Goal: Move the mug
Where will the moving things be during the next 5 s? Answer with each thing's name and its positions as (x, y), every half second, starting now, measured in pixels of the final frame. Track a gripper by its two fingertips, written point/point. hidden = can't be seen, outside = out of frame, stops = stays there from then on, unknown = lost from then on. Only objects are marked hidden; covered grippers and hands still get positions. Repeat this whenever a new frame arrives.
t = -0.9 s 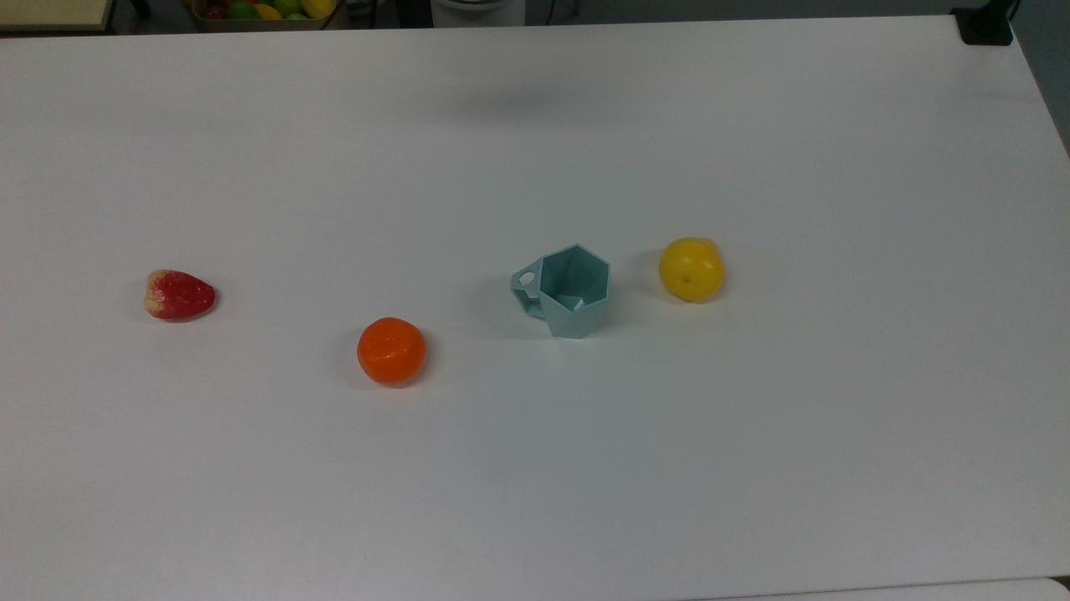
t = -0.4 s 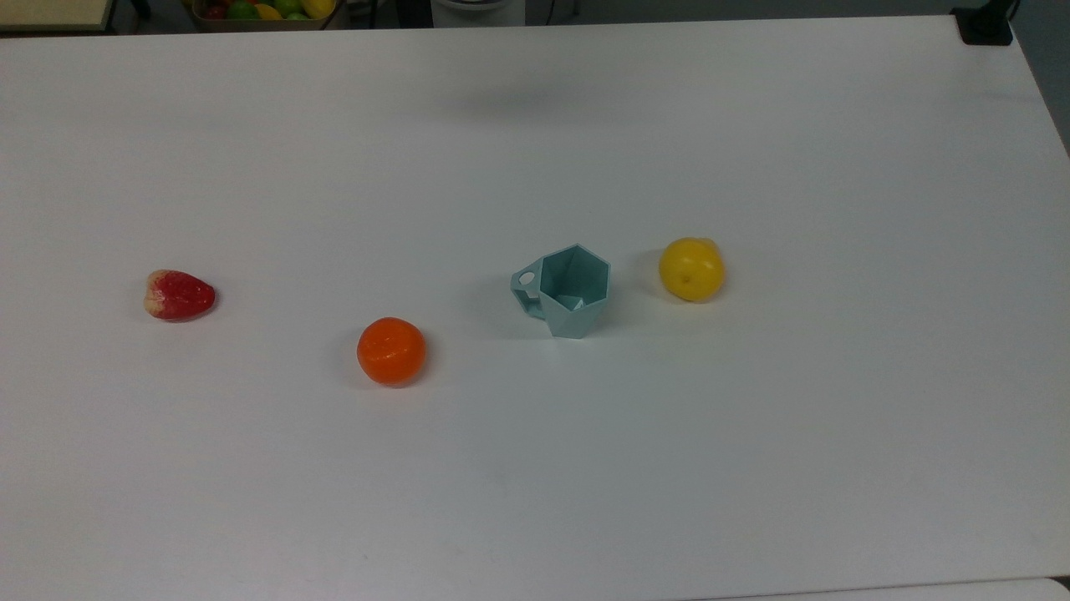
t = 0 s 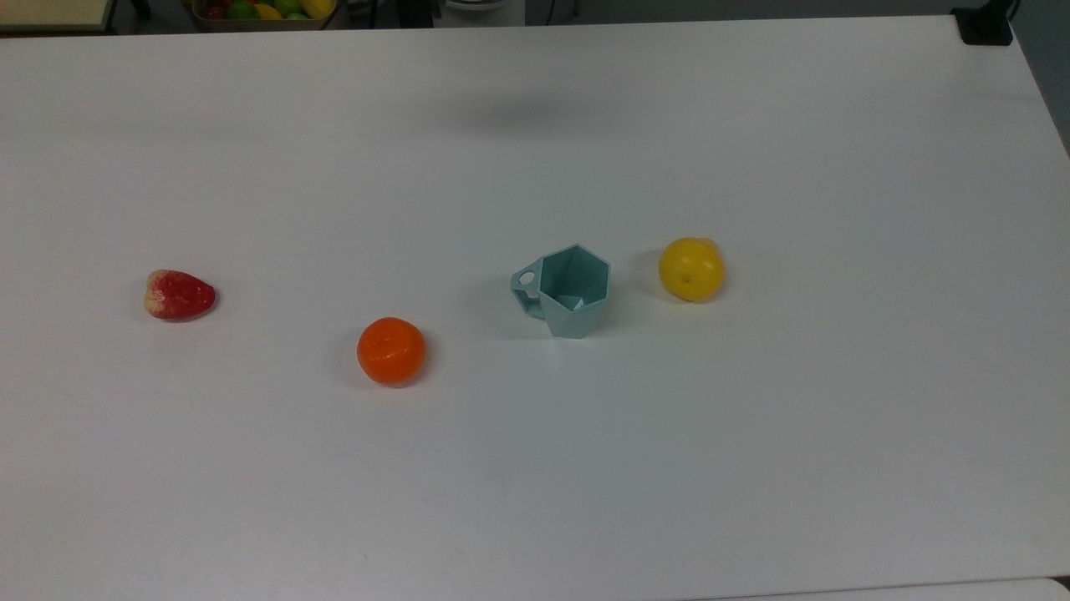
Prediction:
teal hexagonal mug: (567, 292) (567, 292) (567, 292) (567, 292) (567, 292) (569, 296) (578, 310) (585, 307) (595, 272) (517, 223) (448, 199)
gripper: (351, 4)/(436, 16) (372, 87)/(458, 79) (410, 168)/(479, 128) (442, 286)/(493, 238) (491, 309)/(529, 262) (505, 303)/(523, 279) (518, 298)/(527, 284) (526, 289)/(536, 276) (540, 238)/(554, 226) (508, 170)/(527, 164) (432, 139)/(451, 138)

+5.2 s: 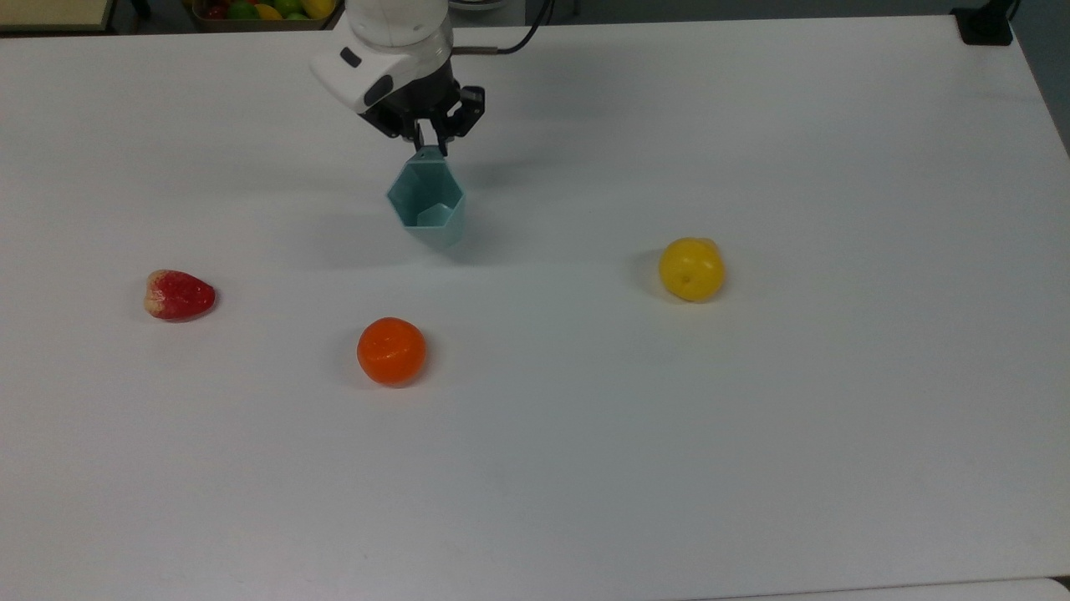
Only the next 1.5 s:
teal hexagonal mug: (428, 199) (396, 209) stops
gripper: (422, 149)/(441, 149) (403, 158)/(421, 160) (405, 153)/(423, 156) (376, 138)/(441, 148)

